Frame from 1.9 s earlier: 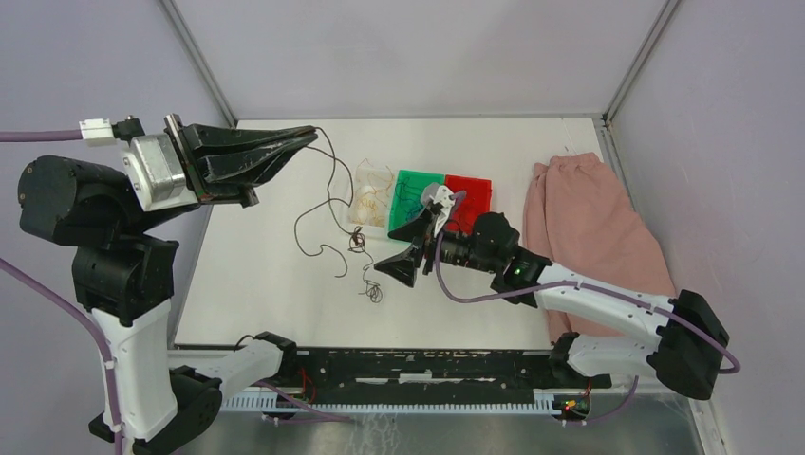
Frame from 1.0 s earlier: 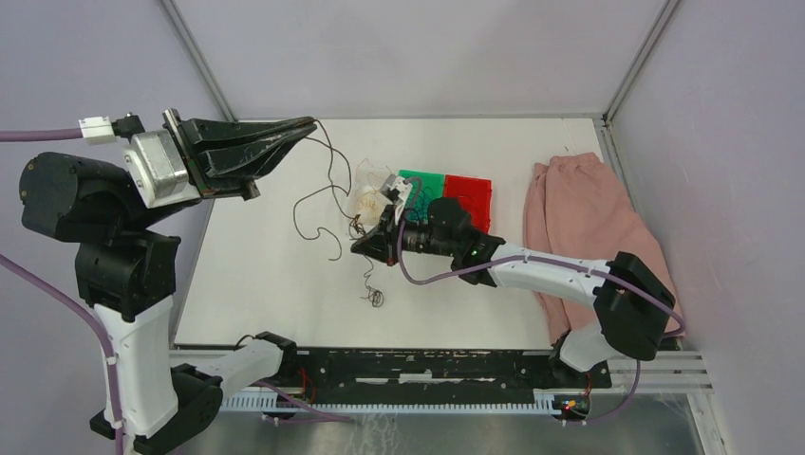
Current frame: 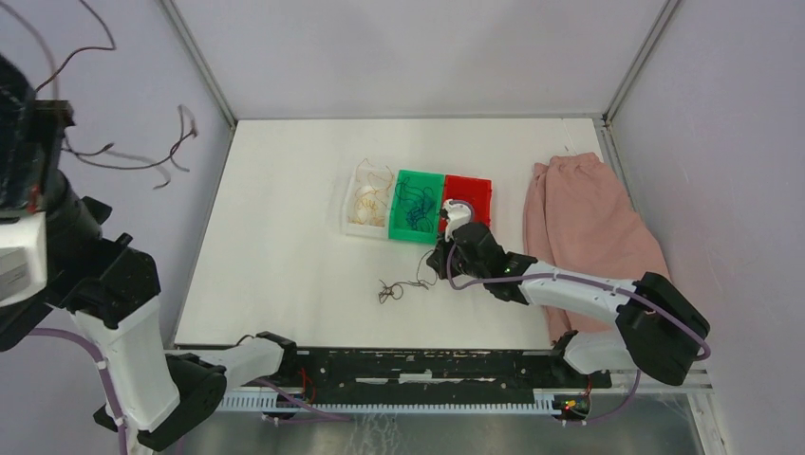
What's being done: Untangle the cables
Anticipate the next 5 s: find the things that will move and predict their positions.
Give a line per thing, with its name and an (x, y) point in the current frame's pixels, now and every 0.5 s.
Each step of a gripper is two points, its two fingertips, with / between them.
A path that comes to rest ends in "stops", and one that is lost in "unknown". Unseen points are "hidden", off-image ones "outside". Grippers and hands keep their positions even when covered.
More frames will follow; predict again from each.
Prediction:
thin brown cable: (116, 122) (213, 157) (272, 183) (309, 198) (301, 193) (331, 271) (332, 294) (330, 297) (330, 301) (334, 306) (389, 237)
thin dark coiled cable: (409, 280) (414, 289) (416, 301) (418, 309) stops
robot's left gripper: outside (146, 32)/(146, 32) (272, 90)/(272, 90) (301, 116)/(301, 116) (310, 131)/(310, 131) (348, 200)/(356, 229) (331, 197)/(345, 222) (251, 173)/(289, 184) (242, 169)/(280, 178) (243, 162)/(282, 171) (238, 162)/(278, 174)
robot's right gripper: (429, 259)/(429, 259) (411, 268)/(428, 253) (389, 233)/(403, 201) (331, 247)/(328, 211) (312, 218)/(312, 218) (424, 180)/(424, 180) (394, 208)/(407, 197) (334, 294)/(347, 272) (321, 297)/(337, 277) (337, 297)/(338, 296) (366, 205)/(366, 205)

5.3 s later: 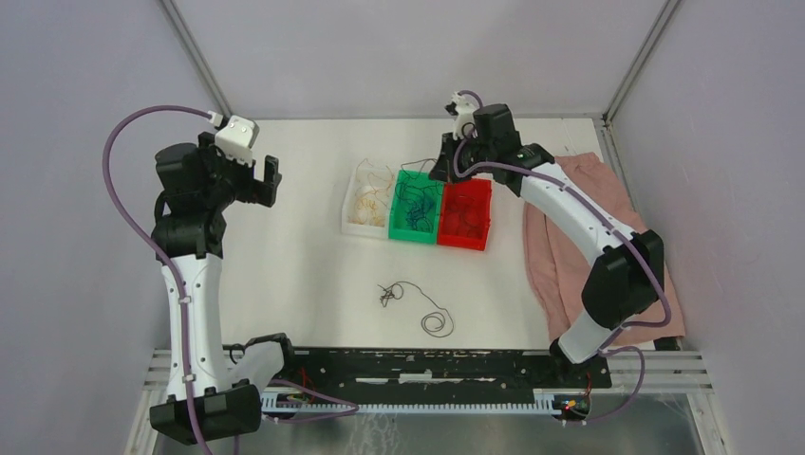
thin brown cable: (431, 181) (450, 193) (466, 206) (465, 214) stops
thin dark coiled cable: (418, 309) (418, 309) (418, 309) (418, 309) (418, 309) (418, 309) (416, 310) (417, 305) (438, 269) (459, 232) (468, 213)
robot's left gripper: (240, 160)/(280, 174) (245, 160)/(283, 176) (248, 160)/(285, 176) (248, 160)/(286, 176) (249, 161)/(287, 177) (252, 161)/(289, 178) (255, 164)/(291, 182) stops
robot's right gripper: (430, 176)/(430, 175) (466, 177)/(467, 177) (482, 187)/(483, 187) (459, 202)/(467, 199) (455, 190)/(477, 182) (423, 235)/(446, 219) (429, 311)/(445, 295) (427, 300)/(427, 300) (448, 211)/(448, 211) (476, 197)/(476, 197) (475, 195)/(475, 195)

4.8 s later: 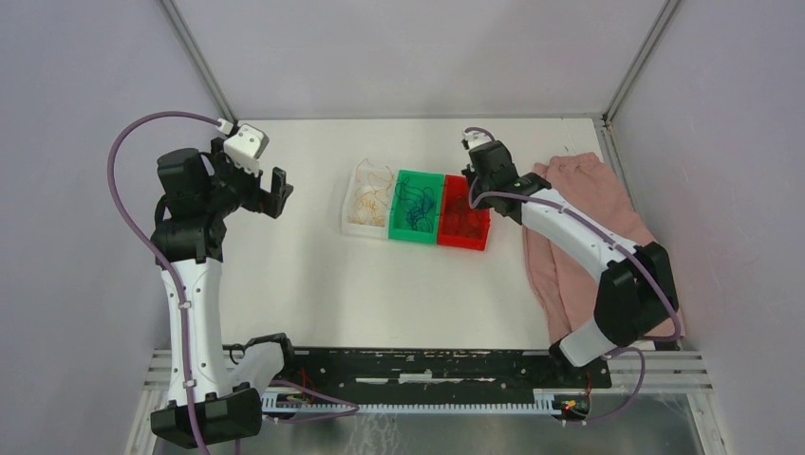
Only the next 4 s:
robot's left gripper: (255, 168)/(292, 186) (255, 168)/(291, 186) (255, 167)/(291, 186) (260, 174)/(295, 192) (278, 198)/(309, 206) (288, 228)/(318, 232) (286, 218)/(316, 223) (296, 213)/(327, 216) (293, 214)/(324, 216)
robot's right gripper: (479, 196)/(479, 196) (470, 195)/(470, 195) (460, 199)/(479, 193) (471, 173)/(509, 167) (564, 212)/(602, 225) (568, 227)/(601, 243) (546, 213)/(581, 222) (535, 214)/(570, 220) (535, 215)/(570, 220)

